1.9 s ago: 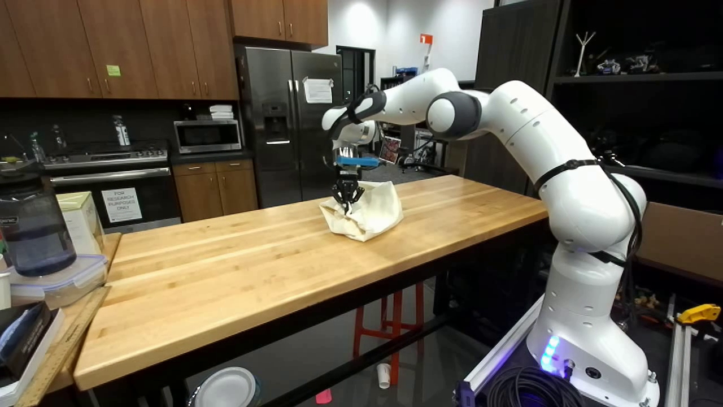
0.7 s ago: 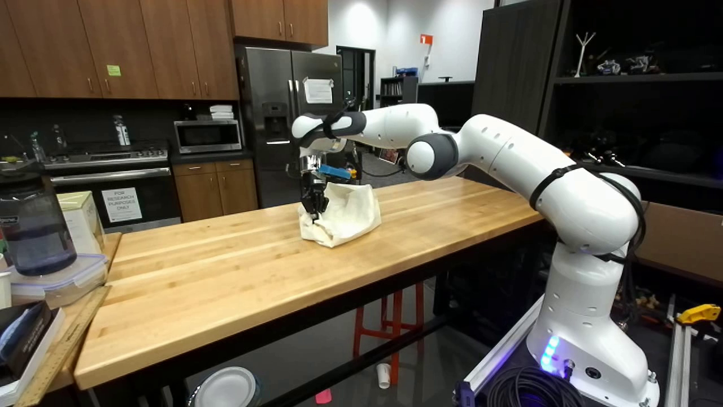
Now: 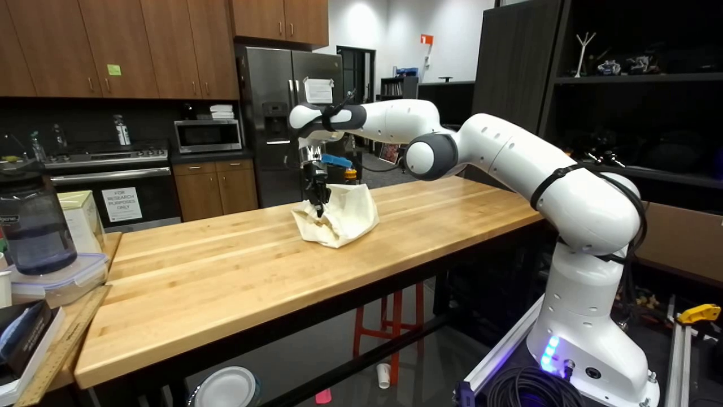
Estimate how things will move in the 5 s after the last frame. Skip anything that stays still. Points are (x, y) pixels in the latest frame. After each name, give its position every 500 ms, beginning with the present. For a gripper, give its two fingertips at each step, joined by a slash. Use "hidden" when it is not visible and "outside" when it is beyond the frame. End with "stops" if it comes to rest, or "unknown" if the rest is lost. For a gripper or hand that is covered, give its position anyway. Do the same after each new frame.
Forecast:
cream cloth: (337, 215) (344, 211) (350, 207) (360, 202) (373, 198) (372, 201) (357, 209) (343, 218) (330, 227) (317, 228) (306, 228)
gripper: (323, 216)/(322, 216) (344, 218)/(343, 218) (349, 209)/(349, 209) (359, 200)/(358, 200) (372, 194)/(371, 194) (361, 197)/(360, 197) (334, 219)/(333, 219) (320, 229)/(319, 229) (305, 248)/(304, 248) (285, 245)/(284, 246) (270, 228)/(269, 228)

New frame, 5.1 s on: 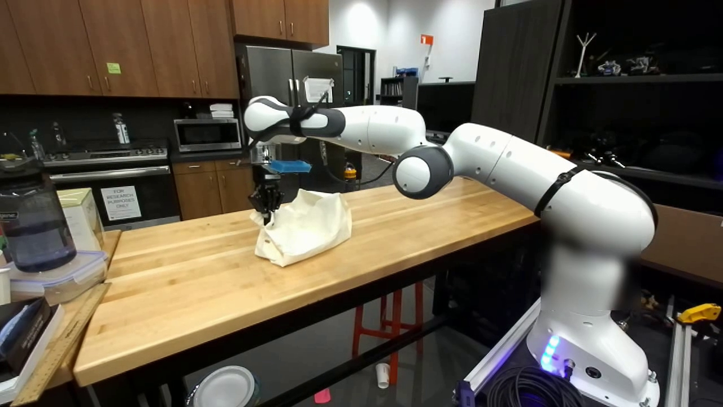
cream cloth: (304, 228) (305, 227) (312, 220) (321, 211) (333, 202) (343, 198) (351, 200) (360, 205) (367, 209) (366, 208) (355, 203)
gripper: (270, 226)/(269, 226) (275, 225)/(275, 225) (282, 214)/(282, 215) (298, 200)/(297, 200) (316, 184)/(315, 184) (332, 183)/(332, 183) (347, 197)/(346, 197) (359, 205)/(359, 205) (369, 206)/(367, 206) (362, 206)/(361, 205) (339, 200)/(338, 199)

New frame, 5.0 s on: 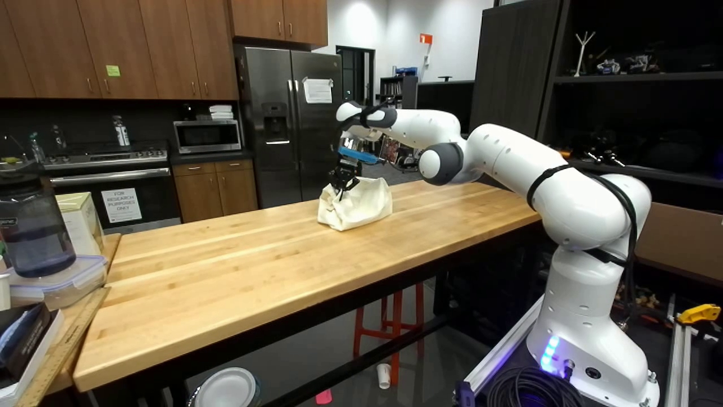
cream cloth: (355, 203) (346, 208) (354, 207) (357, 202) (350, 201) (347, 206) (350, 208) (355, 202) (342, 199) (325, 202) (331, 206)
gripper: (339, 200)/(338, 199) (324, 207)/(323, 207) (351, 208)/(350, 208) (353, 201)/(352, 201) (324, 192)/(323, 192) (319, 201)/(318, 201) (360, 203)/(359, 204) (361, 197)/(361, 197) (330, 184)/(329, 184) (310, 190)/(309, 190) (334, 198)/(333, 198)

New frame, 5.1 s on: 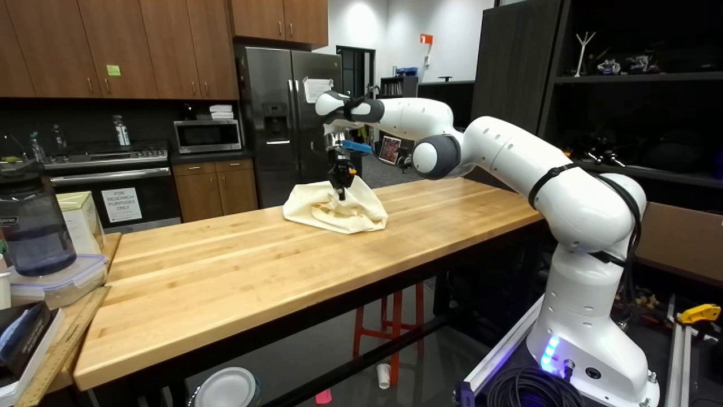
cream cloth: (336, 207) (356, 205) (359, 200) (339, 201) (330, 206) (338, 208) (350, 204) (356, 201) (356, 203) stops
gripper: (345, 199)/(344, 199) (377, 201)/(376, 201) (373, 195)/(372, 195) (329, 189)/(328, 189) (317, 201)/(316, 201) (350, 204)/(349, 204) (364, 195)/(363, 195) (367, 183)/(366, 183) (359, 184)/(359, 184) (348, 209)/(347, 209) (345, 216)/(344, 216)

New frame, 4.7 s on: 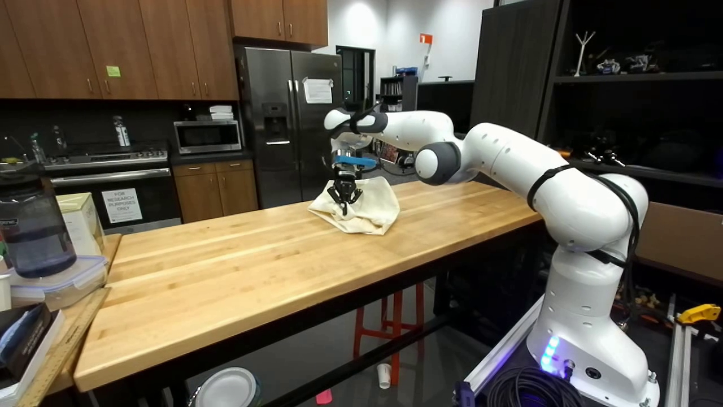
cream cloth: (357, 207) (353, 210) (352, 213) (352, 213) (349, 214) (339, 219) (329, 224) (326, 227) (323, 220) (326, 214) (329, 216)
gripper: (347, 214)/(346, 214) (342, 218)/(341, 218) (344, 220)/(344, 220) (353, 213)/(353, 213) (347, 208)/(348, 208) (334, 205)/(334, 206) (323, 216)/(324, 216) (322, 224)/(321, 224) (325, 216)/(324, 216) (329, 209)/(328, 210) (326, 223)/(325, 224)

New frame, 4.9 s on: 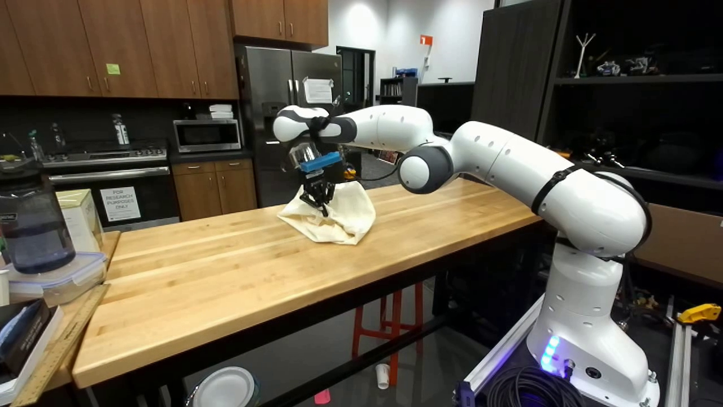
cream cloth: (330, 213) (326, 227) (323, 241) (319, 241) (320, 231) (326, 220) (330, 212) (337, 208) (348, 202) (367, 197) (380, 194)
gripper: (329, 216)/(328, 216) (315, 243)/(314, 244) (301, 257)/(300, 258) (297, 259)/(297, 260) (307, 236)/(306, 236) (318, 224)/(317, 225) (321, 210)/(321, 210) (336, 199)/(335, 199) (355, 197)/(354, 197) (370, 188)/(369, 188) (384, 189)/(383, 188)

